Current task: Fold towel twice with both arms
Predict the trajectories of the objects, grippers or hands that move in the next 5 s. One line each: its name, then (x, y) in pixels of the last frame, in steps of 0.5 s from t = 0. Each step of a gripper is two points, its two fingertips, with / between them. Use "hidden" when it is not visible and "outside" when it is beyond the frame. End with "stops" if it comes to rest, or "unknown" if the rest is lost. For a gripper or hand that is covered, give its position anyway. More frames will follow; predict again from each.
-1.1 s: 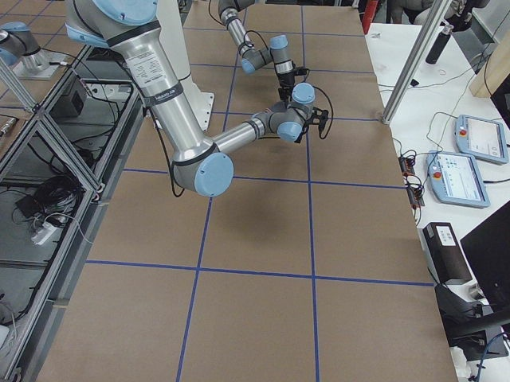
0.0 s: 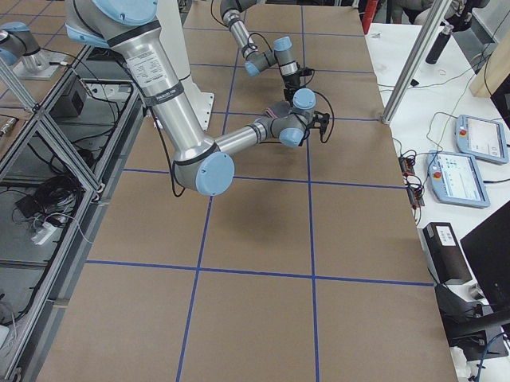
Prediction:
robot's left gripper: (293, 108)/(304, 108) (297, 105)/(308, 105) (290, 104)/(301, 105) (283, 101)/(293, 102) (281, 102)/(291, 103) (285, 96)/(295, 97) (302, 76)/(310, 77) (312, 49)/(315, 53) (319, 19)/(318, 26) (313, 5)/(312, 13) (301, 4)/(300, 12)
robot's right gripper: (305, 125)/(300, 142) (310, 120)/(305, 138) (316, 119)/(311, 137) (319, 119)/(314, 137) (321, 119)/(316, 137) (325, 119)/(319, 137) (335, 126)/(330, 146) (339, 149)/(340, 168) (343, 176)/(349, 195) (345, 192)/(351, 214) (335, 218)/(340, 242)

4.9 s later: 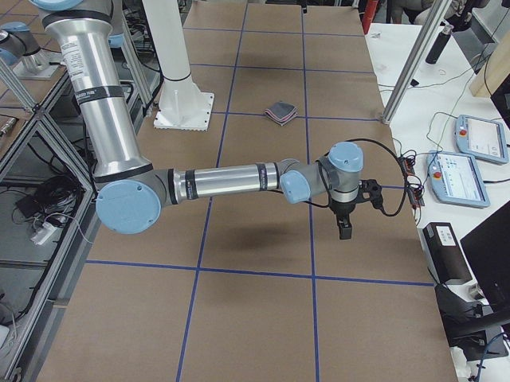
robot's left gripper: (304, 4)/(304, 12) (293, 1)/(291, 9) outside outside outside stops
robot's right gripper: (337, 213)/(343, 237) (331, 224)/(334, 250) (325, 209)/(325, 236) (304, 217)/(303, 245) (299, 221)/(297, 248) (297, 225)/(296, 253) (293, 240)/(294, 268) (293, 243)/(293, 271) (292, 236)/(290, 264) stops

